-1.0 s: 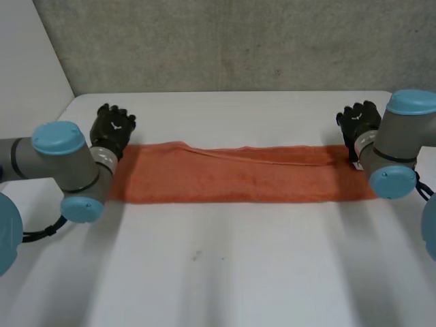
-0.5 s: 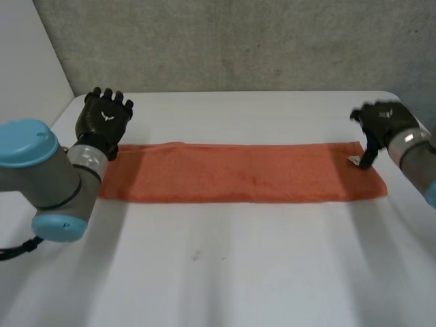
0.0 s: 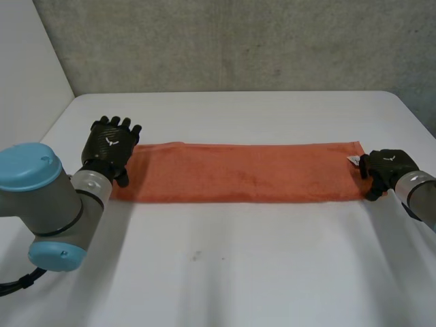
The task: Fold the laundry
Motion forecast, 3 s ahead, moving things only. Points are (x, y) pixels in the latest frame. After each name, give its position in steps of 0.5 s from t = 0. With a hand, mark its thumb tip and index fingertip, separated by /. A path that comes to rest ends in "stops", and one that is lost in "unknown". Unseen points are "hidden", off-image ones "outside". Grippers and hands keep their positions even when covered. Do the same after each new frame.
orange towel: (243, 173) (274, 174) (277, 172) (253, 177) (232, 173) (226, 175) (225, 178)
left robot hand: (123, 183)/(138, 128) (122, 186)/(137, 130) (125, 185)/(140, 129) (146, 182)/(164, 124) (147, 184)/(166, 126) (179, 186)/(192, 128) (203, 187)/(212, 129)
right robot hand: (370, 198)/(364, 175) (397, 168)/(390, 149) (305, 127)/(290, 106) (310, 194)/(299, 159) (241, 181)/(226, 156) (244, 174)/(231, 135) (259, 173)/(249, 122)

